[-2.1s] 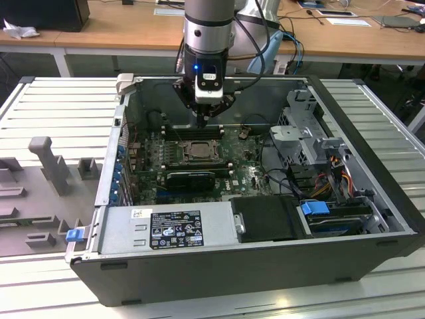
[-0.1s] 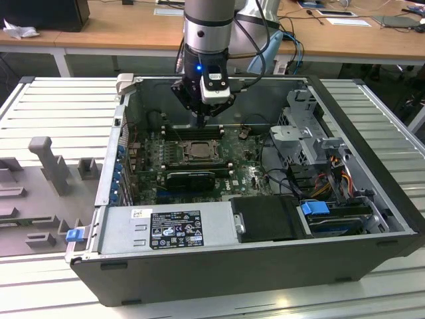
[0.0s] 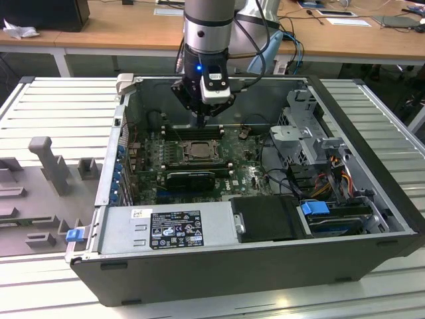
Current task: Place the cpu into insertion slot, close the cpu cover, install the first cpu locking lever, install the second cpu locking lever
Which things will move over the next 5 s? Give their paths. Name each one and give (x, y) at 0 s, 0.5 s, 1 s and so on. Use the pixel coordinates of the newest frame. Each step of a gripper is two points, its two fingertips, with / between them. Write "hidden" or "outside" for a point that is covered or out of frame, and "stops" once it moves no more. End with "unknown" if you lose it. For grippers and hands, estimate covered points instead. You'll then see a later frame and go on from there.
gripper: (201, 128)/(201, 128) (201, 128)/(201, 128) (201, 128)/(201, 128) (201, 128)/(201, 128) (201, 128)/(201, 128) (202, 128)/(202, 128) (202, 128)/(202, 128) (198, 128)/(198, 128) (194, 128)/(194, 128) (189, 128)/(188, 128) (186, 129)/(186, 129)

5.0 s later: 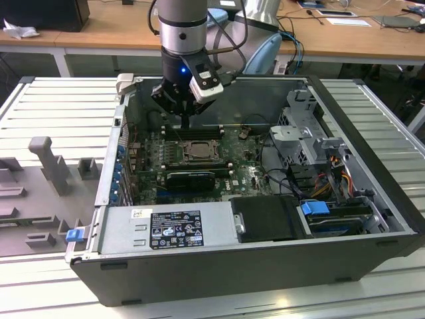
gripper: (186, 129)/(186, 129) (183, 129)/(182, 129) (180, 129)/(180, 129) (178, 129)/(178, 129) (175, 130)/(175, 130) stops

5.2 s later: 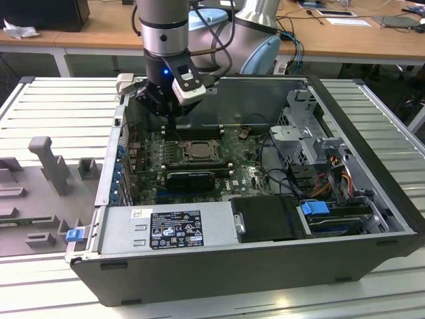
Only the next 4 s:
gripper: (173, 130)/(172, 130) (171, 130)/(170, 130) (167, 130)/(167, 130) (165, 130)/(165, 130) (164, 128)/(164, 128) (164, 127)/(164, 127) (165, 126)/(164, 126) (173, 126)/(172, 126) (178, 126)/(177, 126)

